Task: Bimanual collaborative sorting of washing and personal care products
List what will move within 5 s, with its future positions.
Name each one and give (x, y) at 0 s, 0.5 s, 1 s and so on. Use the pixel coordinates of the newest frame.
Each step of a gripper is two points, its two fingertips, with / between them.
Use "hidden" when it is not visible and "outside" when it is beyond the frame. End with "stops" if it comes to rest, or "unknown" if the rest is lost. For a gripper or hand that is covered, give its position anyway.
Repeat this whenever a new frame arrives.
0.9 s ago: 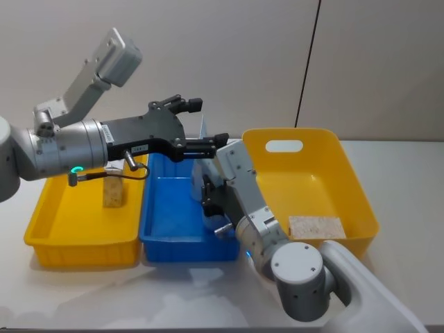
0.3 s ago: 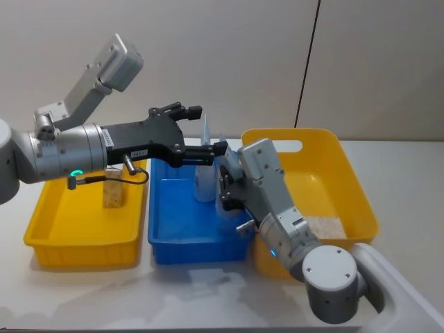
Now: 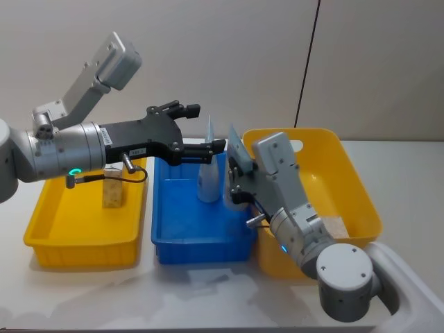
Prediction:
white tube with red logo: (237, 169) (246, 144) (264, 122) (275, 130) (286, 138) (296, 146) (287, 164) (278, 183) (268, 202) stops
robot's right gripper: (233, 158)/(240, 154) (245, 132)/(253, 129) (266, 111)/(274, 108) (281, 113)/(288, 110) (288, 121)/(295, 118) (294, 133)/(301, 129) (290, 141)/(308, 130) (283, 147)/(317, 127) (282, 148)/(318, 127) (271, 150)/(306, 128) (253, 160)/(284, 133)

